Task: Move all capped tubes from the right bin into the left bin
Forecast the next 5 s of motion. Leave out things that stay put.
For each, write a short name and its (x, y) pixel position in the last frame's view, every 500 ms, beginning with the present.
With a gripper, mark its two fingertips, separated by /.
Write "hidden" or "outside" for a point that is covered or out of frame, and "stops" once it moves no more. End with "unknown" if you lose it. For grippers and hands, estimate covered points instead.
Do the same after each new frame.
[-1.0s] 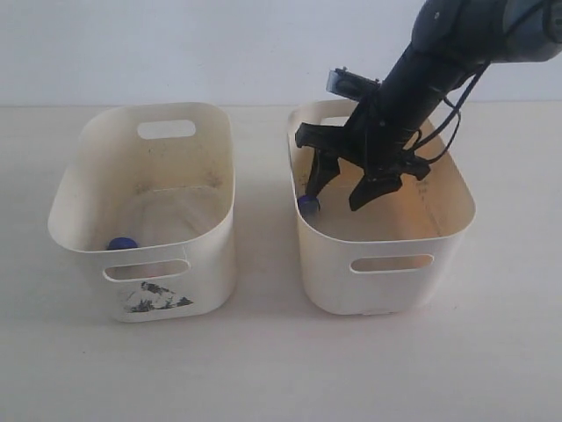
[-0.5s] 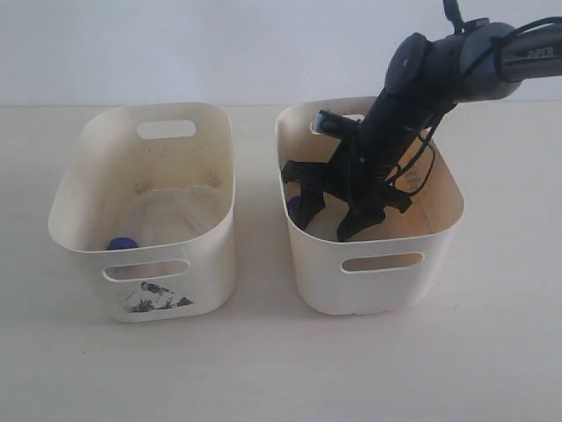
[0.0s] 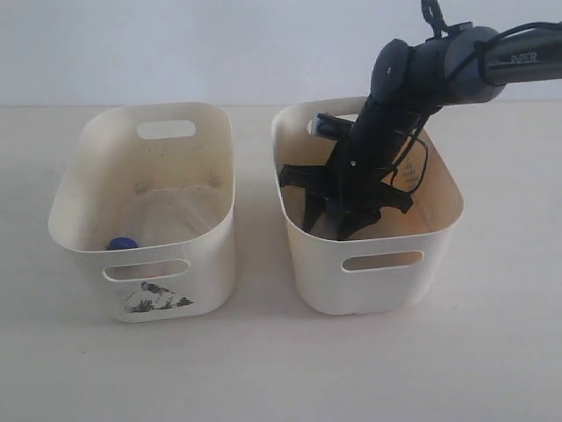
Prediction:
clear tube with blue cap: (327, 223) (335, 223) (357, 185) (323, 100) (149, 149) (187, 229) hidden (191, 229) stops
plain cream plastic bin: (367, 206) (369, 206) (385, 205) stops
robot's right gripper: (306, 233)/(344, 240) (322, 233)/(346, 236) (337, 185)/(362, 187) (311, 49)/(340, 60) (112, 119)/(149, 122) (112, 149)/(142, 148) (134, 230)/(136, 229) (299, 149)/(301, 148) outside outside outside

